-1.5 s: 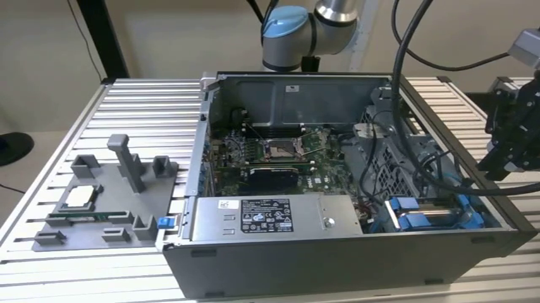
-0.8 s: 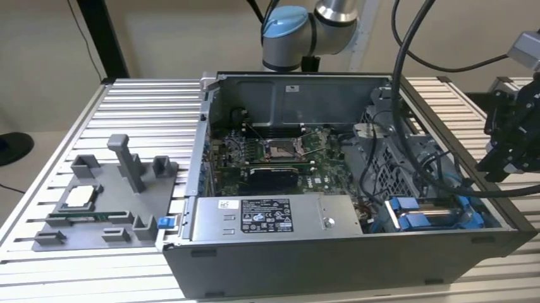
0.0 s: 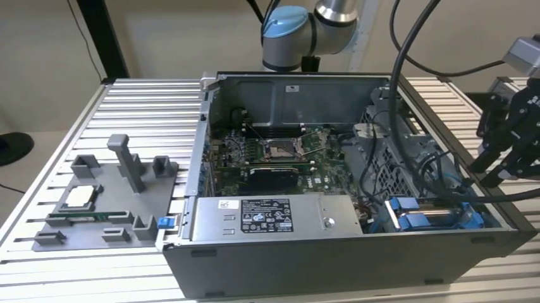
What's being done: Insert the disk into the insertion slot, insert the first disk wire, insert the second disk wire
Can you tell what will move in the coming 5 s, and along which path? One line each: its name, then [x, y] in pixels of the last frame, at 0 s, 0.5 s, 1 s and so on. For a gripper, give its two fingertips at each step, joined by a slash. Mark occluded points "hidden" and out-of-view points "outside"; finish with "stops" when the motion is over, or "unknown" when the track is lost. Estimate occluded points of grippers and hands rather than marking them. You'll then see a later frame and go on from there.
gripper: [467, 150]/[509, 196] [464, 152]/[504, 198] [462, 154]/[502, 201] [462, 154]/[502, 201] [462, 155]/[501, 201] [461, 155]/[500, 202] [460, 155]/[498, 201] [470, 182]/[470, 182] [470, 182]/[470, 182] [471, 179]/[471, 179] [469, 176]/[469, 176]

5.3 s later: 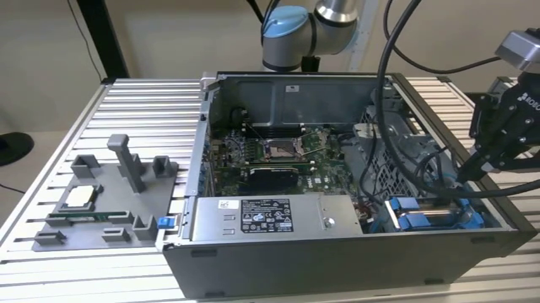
black disk cable connector: [455, 181] [448, 181] [441, 181] [434, 181] [427, 181] [427, 183] [430, 186] [432, 188] stops
gripper: [466, 175]/[466, 175] [461, 173]/[461, 173] [454, 173]/[454, 173] [445, 173]/[445, 173] [437, 174]/[437, 174] [437, 176]/[437, 176] [440, 177]/[440, 177] [443, 178]/[443, 178] [445, 179]/[445, 179] [443, 181]/[443, 181] [440, 182]/[440, 182]

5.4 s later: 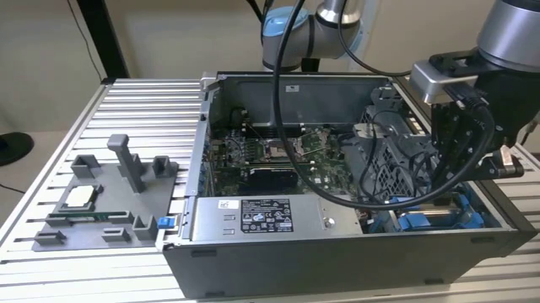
black disk cable connector: [430, 193] [430, 193] [429, 194] [429, 195] [428, 197] [427, 199] [427, 200] [426, 201] stops
gripper: [440, 182]/[440, 182] [439, 183]/[439, 183] [439, 185]/[439, 185] [439, 186]/[439, 186] [438, 188]/[438, 188] [438, 189]/[438, 189] [437, 190]/[437, 190] stops

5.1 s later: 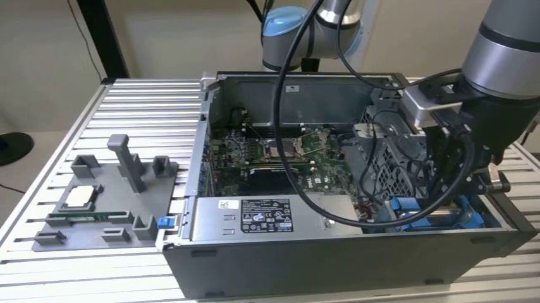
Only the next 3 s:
gripper: [436, 193]/[436, 193] [435, 195]/[435, 195] [434, 196]/[434, 196] [430, 186]/[442, 204] [423, 168]/[455, 216] [427, 162]/[460, 210] [431, 154]/[467, 203]

